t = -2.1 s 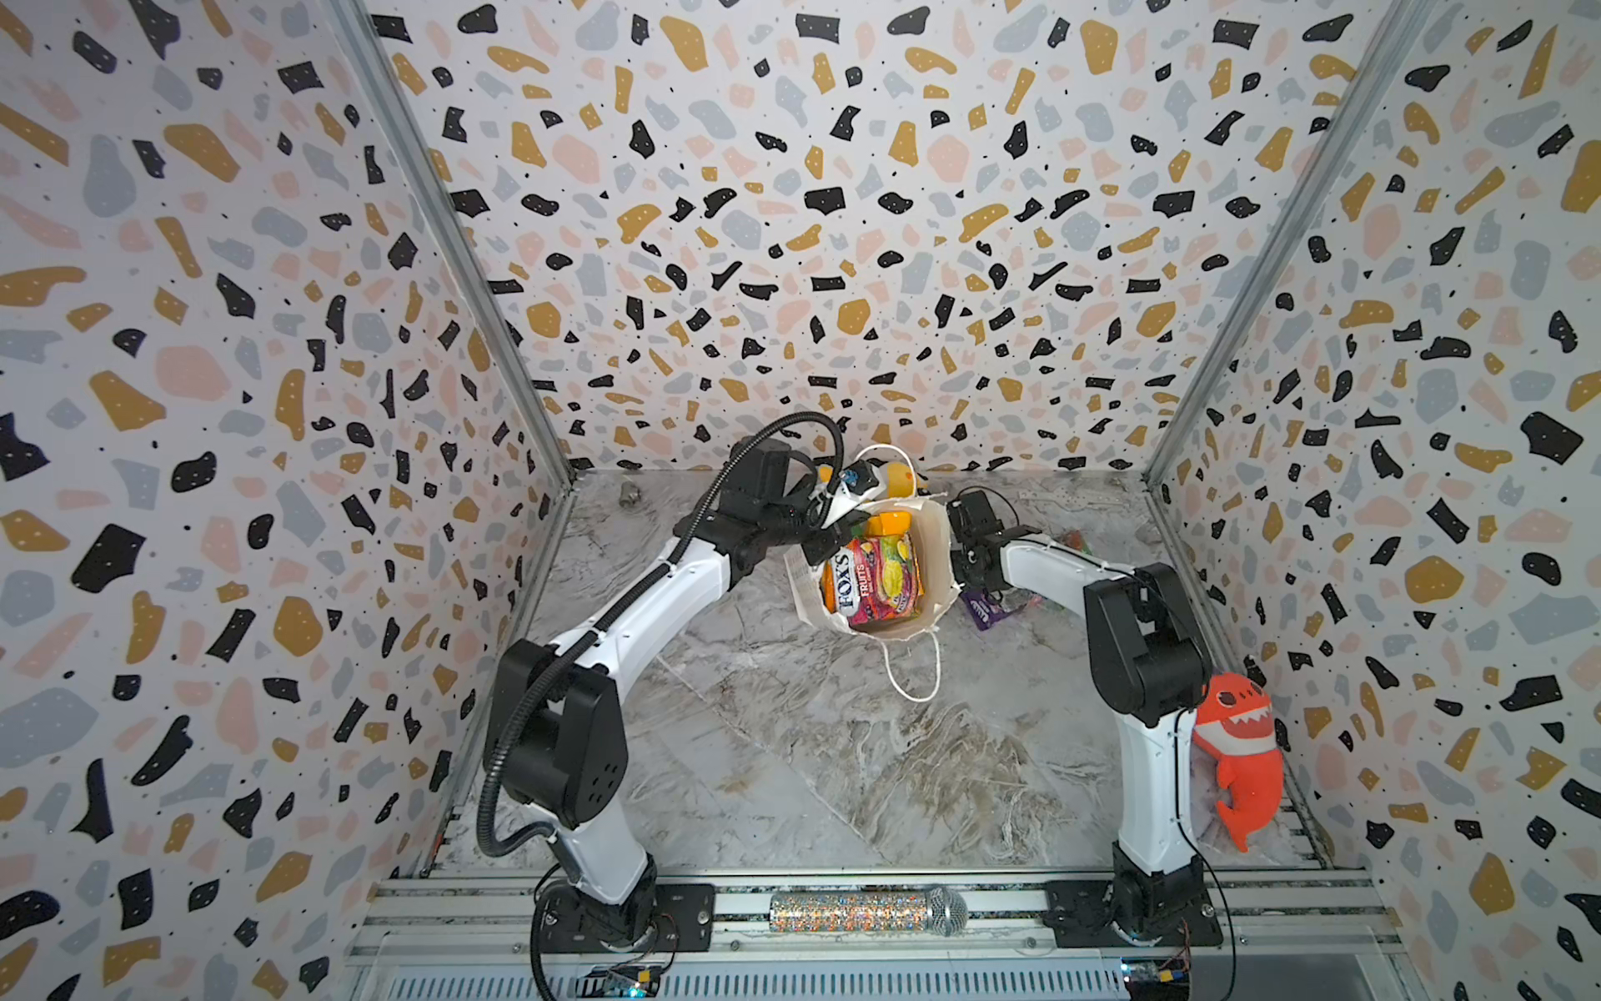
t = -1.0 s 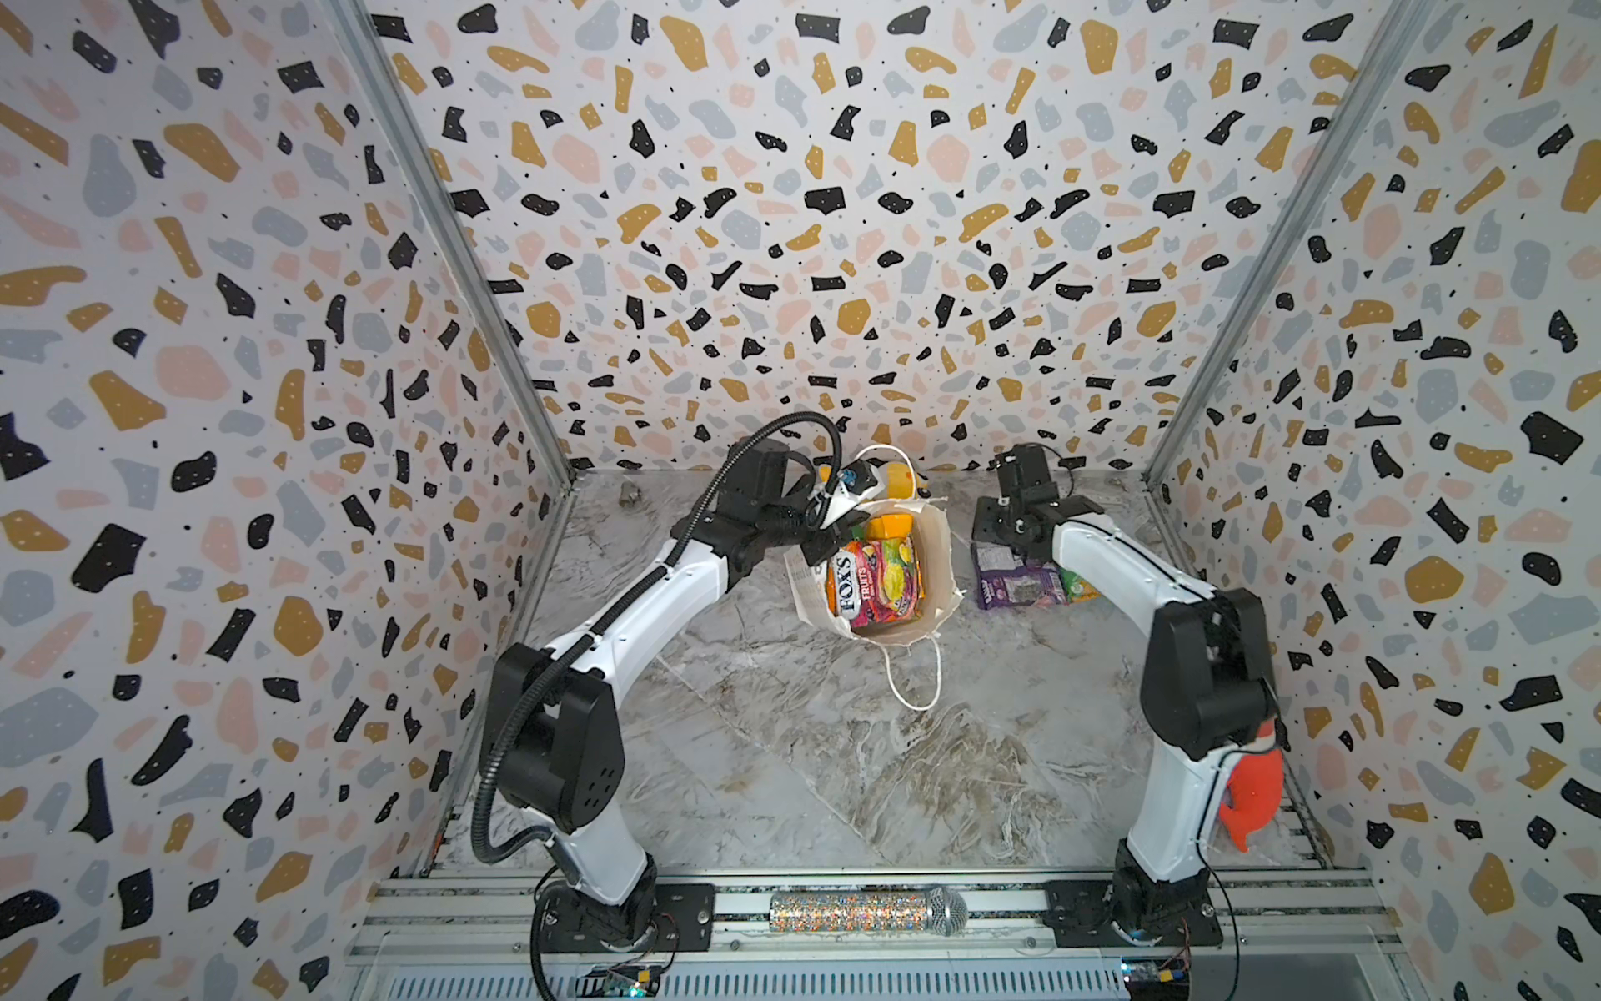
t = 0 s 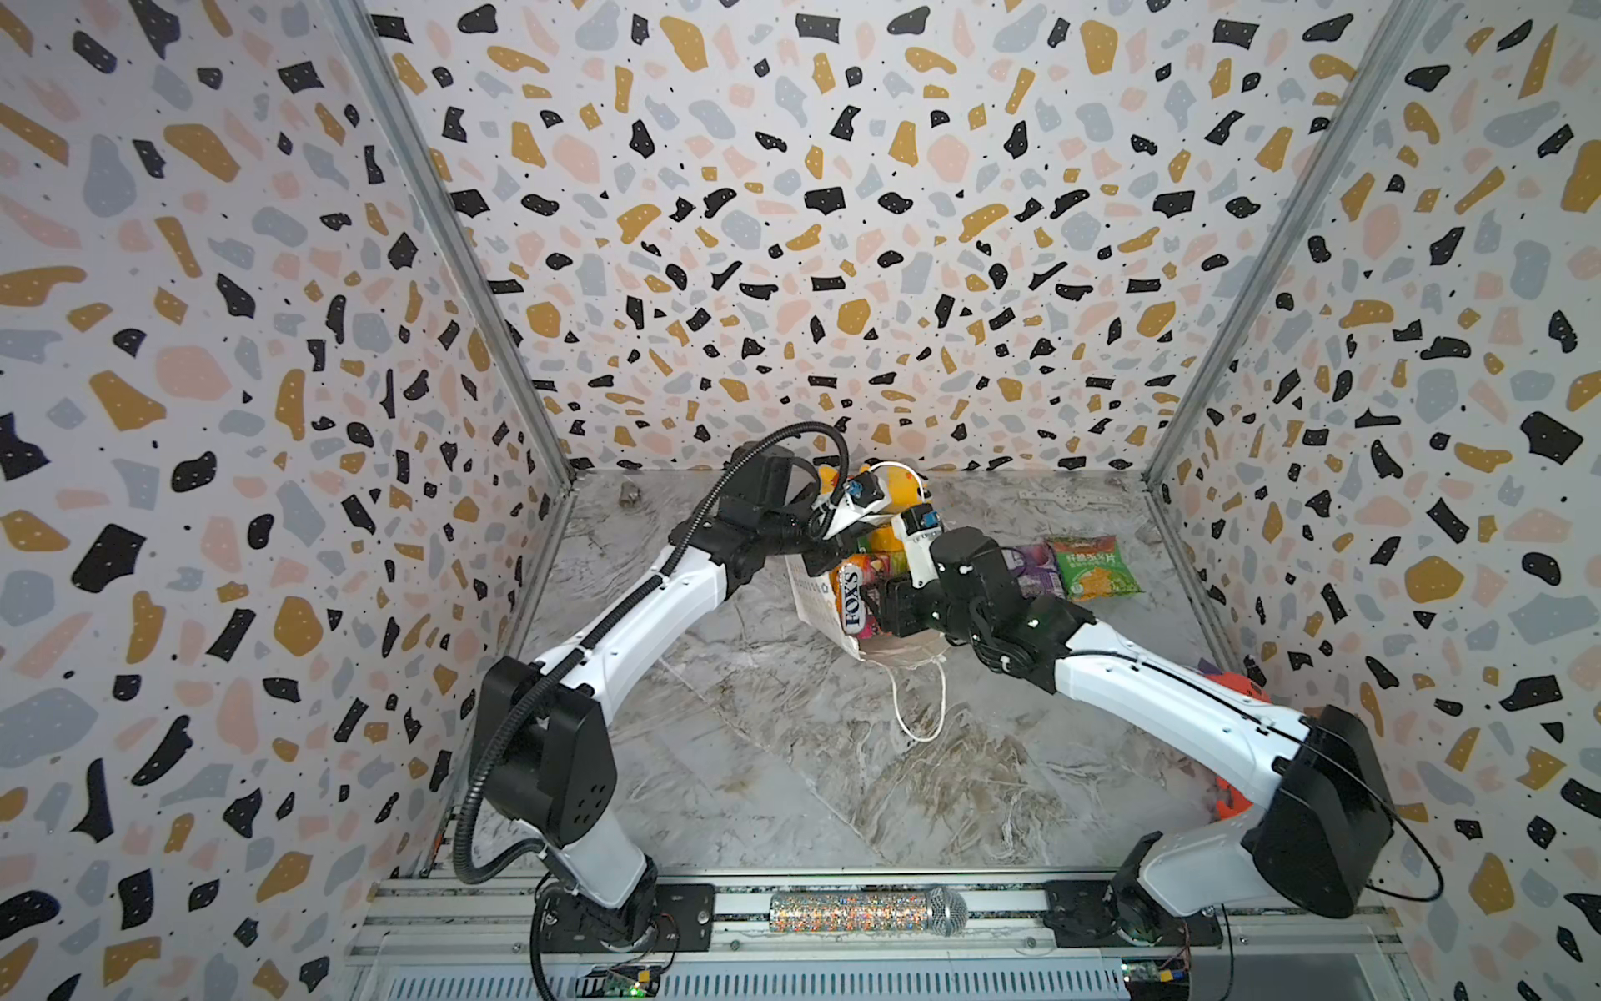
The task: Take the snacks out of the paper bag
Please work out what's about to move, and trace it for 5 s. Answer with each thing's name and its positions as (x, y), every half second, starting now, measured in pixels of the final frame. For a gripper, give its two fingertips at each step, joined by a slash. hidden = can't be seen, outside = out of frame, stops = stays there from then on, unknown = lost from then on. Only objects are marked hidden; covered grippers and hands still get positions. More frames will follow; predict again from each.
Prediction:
orange Fox's candy packet: (878, 596) (876, 596) (873, 596) hidden (881, 601) (881, 602) (882, 599) (883, 594) (883, 596) (887, 595) (901, 573)
right gripper: (866, 593)/(878, 618) (845, 596)/(861, 618) (838, 596)/(856, 613) (853, 603)/(868, 618) (871, 596)/(882, 618) (861, 596)/(875, 620) (852, 597)/(866, 615) (858, 600)/(867, 611) (873, 603)/(879, 611) (889, 596)/(893, 604) (913, 570)/(915, 577)

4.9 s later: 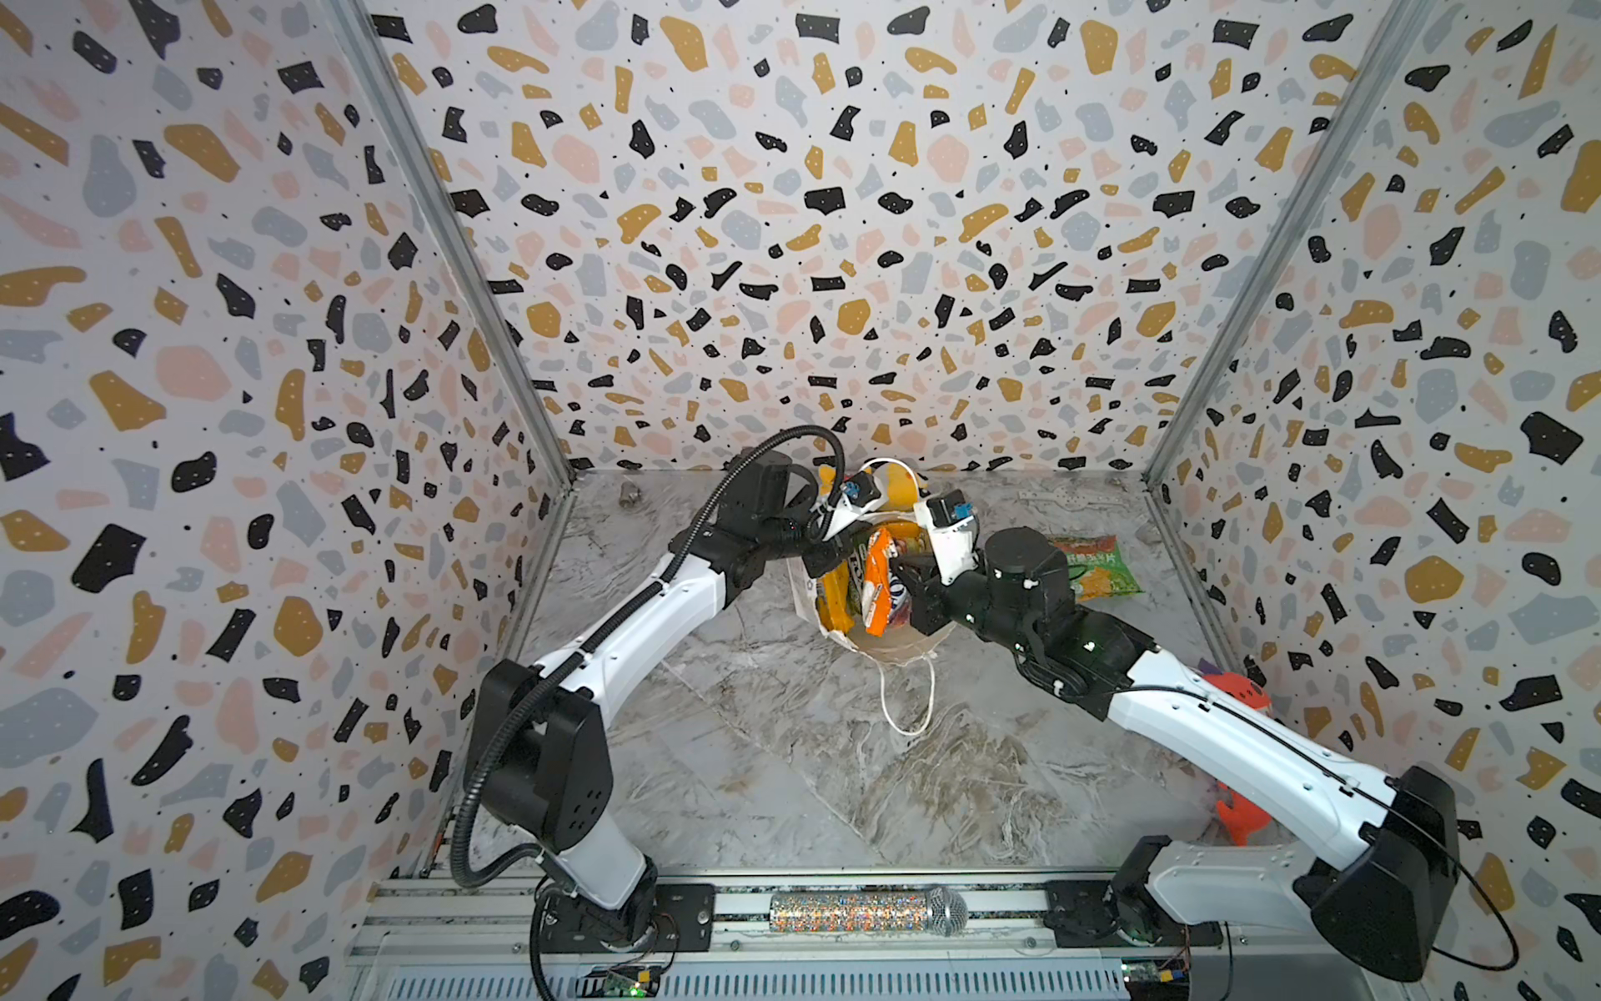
orange Fox's candy packet: (891, 581) (943, 543) (1053, 548) (1051, 648) (1026, 681) (1024, 683) (1024, 682) (1025, 682) (1026, 681) (1048, 683) (1054, 680)
right gripper: (901, 578)/(903, 586) (961, 536)/(963, 543) (1058, 543)/(1061, 551) (1038, 626)/(1046, 631) (1003, 653)/(1013, 656) (980, 670)/(990, 674) (978, 675)/(988, 680) (980, 678)/(992, 681) (983, 681)/(996, 683) (1011, 676)/(1023, 681) (1011, 678)/(1023, 683)

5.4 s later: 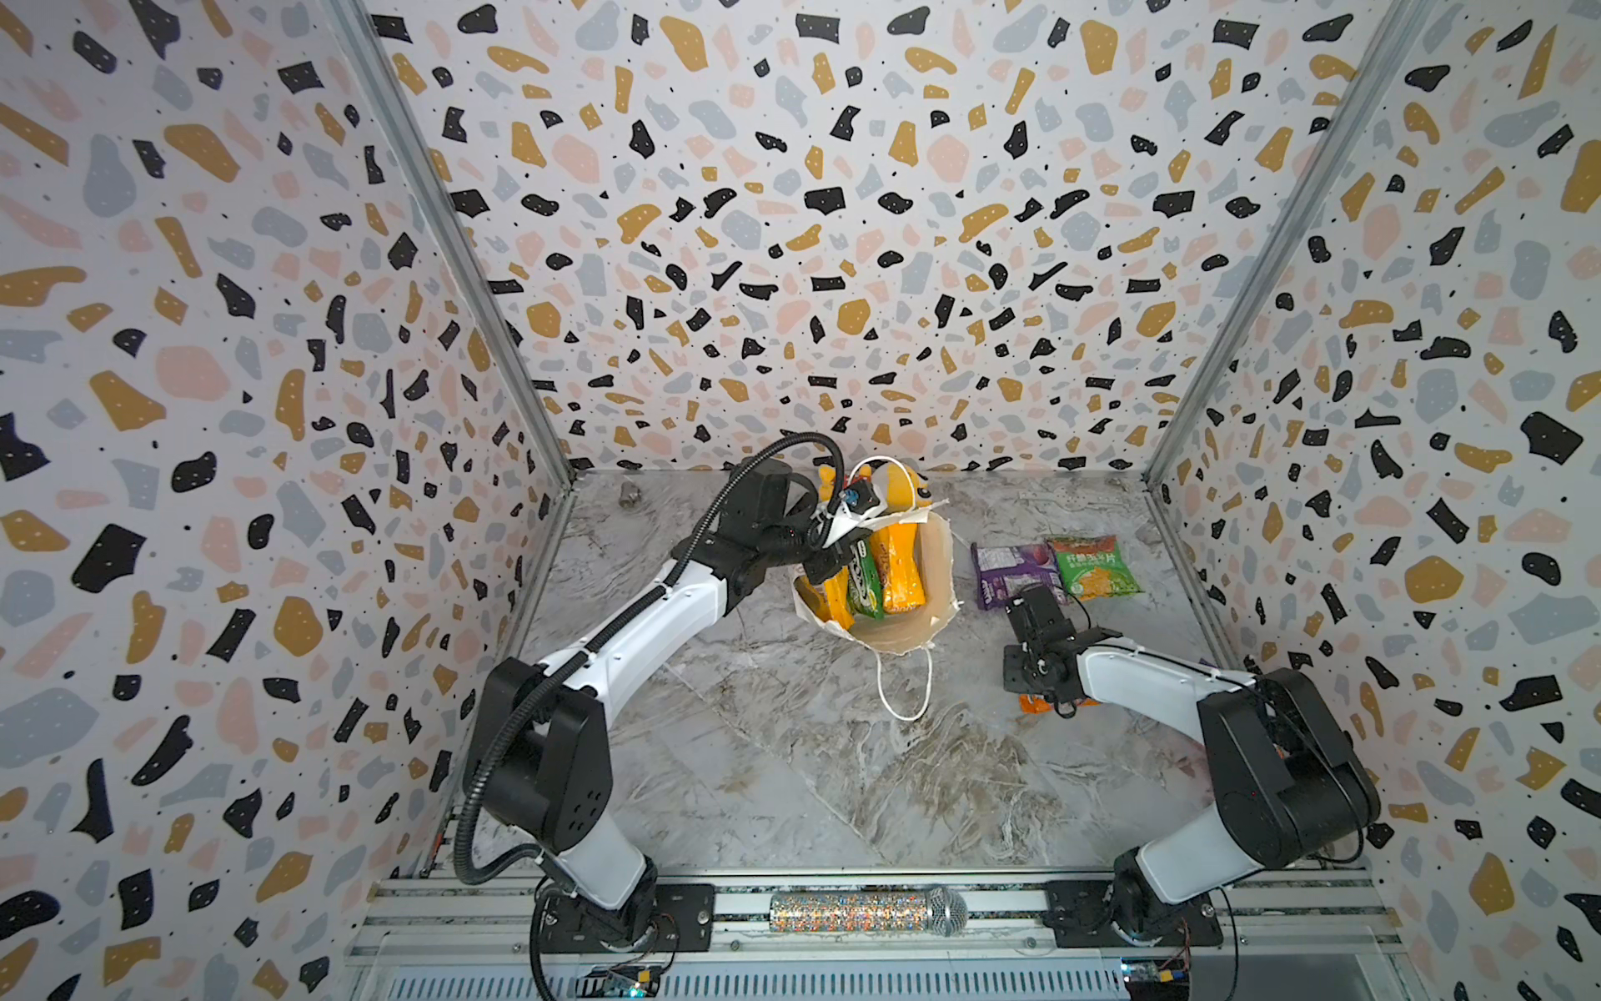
orange Fox's candy packet: (1058, 678) (1078, 671) (1084, 662) (1088, 658) (1089, 656) (1092, 656) (1095, 654) (1100, 650) (1106, 646) (1113, 636) (1116, 636)
right gripper: (1011, 681)/(1023, 686) (1033, 666)/(1043, 671) (1059, 670)/(1066, 677) (1061, 662)/(1069, 670) (1060, 649)/(1068, 659) (1043, 655)/(1052, 663) (1043, 661)/(1053, 669) (1068, 668)/(1077, 676) (1093, 676)/(1101, 683) (1088, 668)/(1098, 676) (1091, 633)/(1101, 648)

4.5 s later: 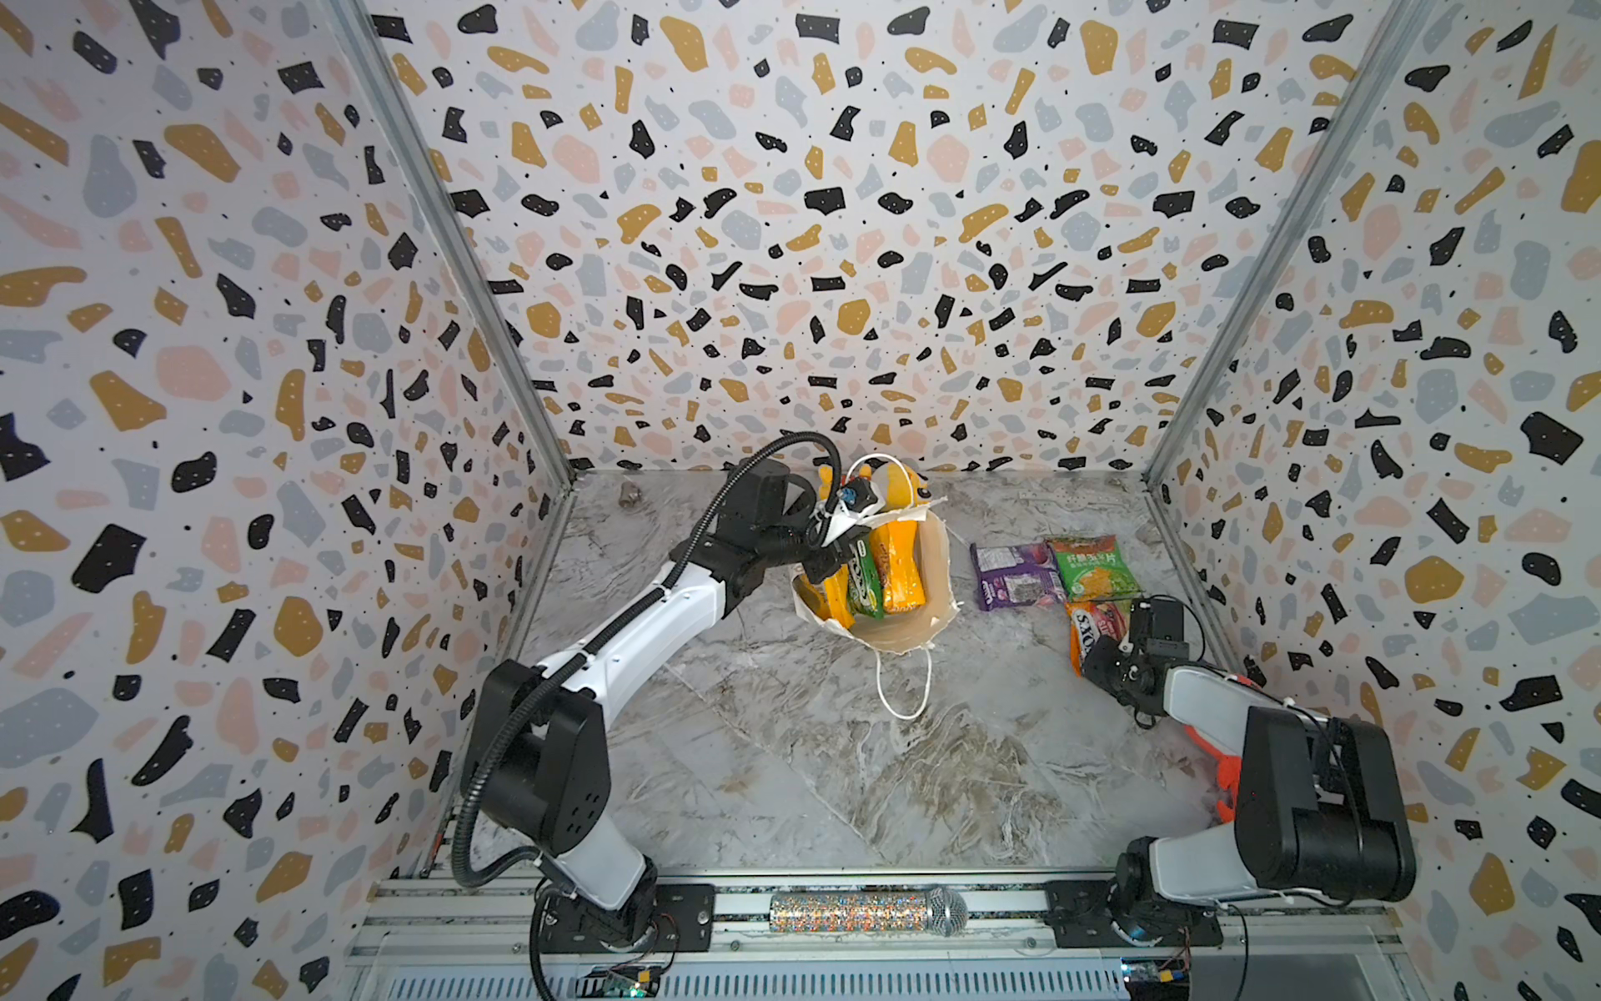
right gripper: (1088, 668)/(1098, 676) (1091, 633)/(1101, 648) (982, 628)/(996, 639) (873, 623)/(891, 631) (867, 614)/(886, 619) (861, 606)/(881, 608) (860, 602)/(878, 602) (865, 606)/(879, 606) (870, 610)/(880, 610) stops

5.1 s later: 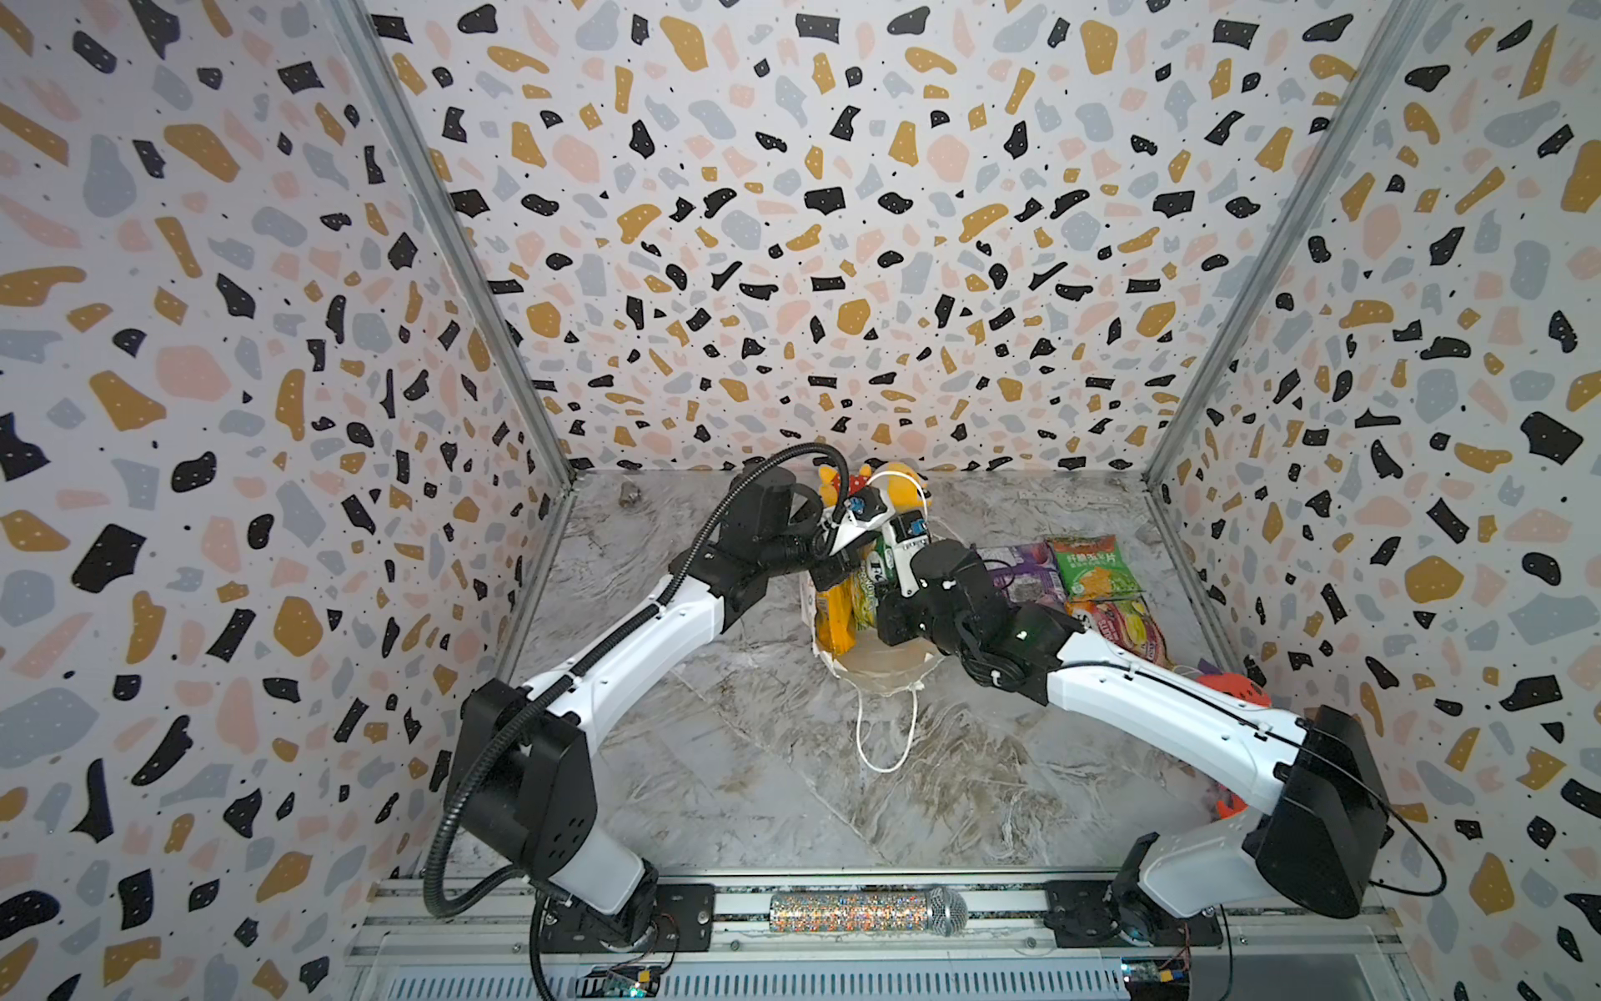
white paper bag: (876, 603) (876, 606) (876, 600) (876, 601) (877, 606) (859, 587) stops
green Fox's candy packet: (876, 593) (908, 591) (942, 585) (993, 574) (1033, 549) (1026, 573) (1011, 622) (1009, 636) (1011, 643) stops
left gripper: (850, 543)/(845, 551) (850, 543)/(845, 551) (850, 545)/(845, 552) (849, 547)/(844, 555) (845, 551)/(840, 559) (824, 549)/(819, 557) (816, 562)/(811, 570) (818, 570)/(813, 578) stops
right gripper: (883, 611)/(888, 616) (918, 603)/(923, 611) (959, 605)/(964, 612) (1009, 601)/(1014, 609) (1046, 576)/(1051, 583) (1037, 589)/(1040, 596) (1019, 620)/(1021, 628) (1019, 627)/(1021, 635) (1023, 628)/(1026, 638) (1023, 628)/(1036, 643) (1013, 608)/(1033, 621)

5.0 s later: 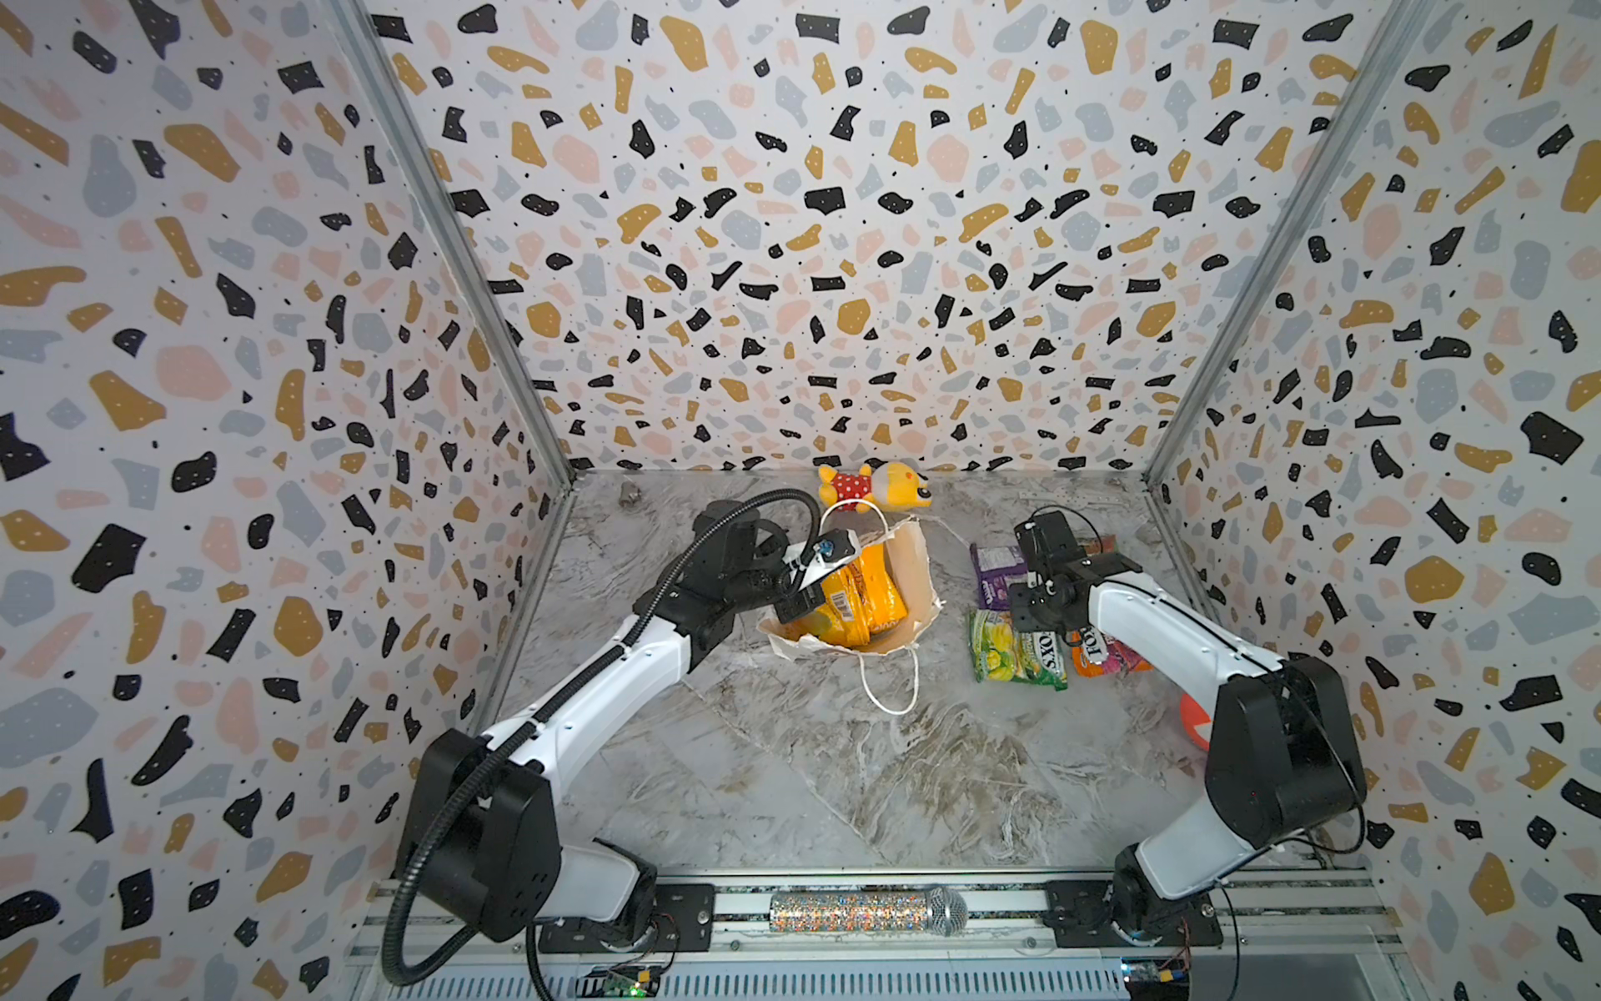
white paper bag: (858, 591) (858, 591) (858, 591) (858, 591) (858, 593) (861, 596) (859, 604) (859, 614) stops
right gripper: (1013, 608)/(1033, 621) (983, 633)/(1001, 642) (953, 658)/(968, 663) (963, 658)/(978, 663) (966, 658)/(981, 663) (963, 568)/(976, 596) (908, 601)/(923, 628) (861, 629)/(879, 654) (851, 631)/(869, 656) (842, 634)/(860, 655) (838, 636)/(856, 653)

